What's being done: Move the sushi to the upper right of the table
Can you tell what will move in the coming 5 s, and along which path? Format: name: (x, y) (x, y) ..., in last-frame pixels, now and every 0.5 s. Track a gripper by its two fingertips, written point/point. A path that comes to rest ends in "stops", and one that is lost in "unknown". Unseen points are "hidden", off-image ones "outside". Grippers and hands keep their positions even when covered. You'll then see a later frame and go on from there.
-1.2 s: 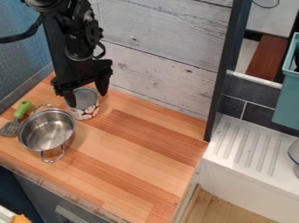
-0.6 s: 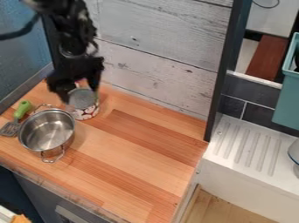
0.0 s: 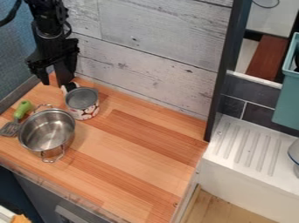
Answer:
black and white sushi roll: (70, 90) (70, 90) (70, 90) (68, 92) (66, 88) (75, 76) (129, 93) (138, 103) (147, 113) (155, 121) (158, 121)
black robot gripper: (47, 84)/(72, 73) (52, 90)/(77, 78) (59, 95)/(79, 86) (60, 97)/(75, 90) (59, 92)/(74, 84) (69, 80)/(85, 71) (121, 99)/(140, 91) (129, 106)/(152, 98) (137, 112)/(164, 104) (144, 117)/(174, 110) (145, 118)/(175, 110)

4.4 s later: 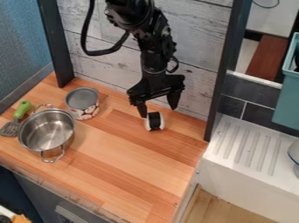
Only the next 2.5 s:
black and white sushi roll: (155, 122) (158, 121) (161, 121) (163, 121) stops

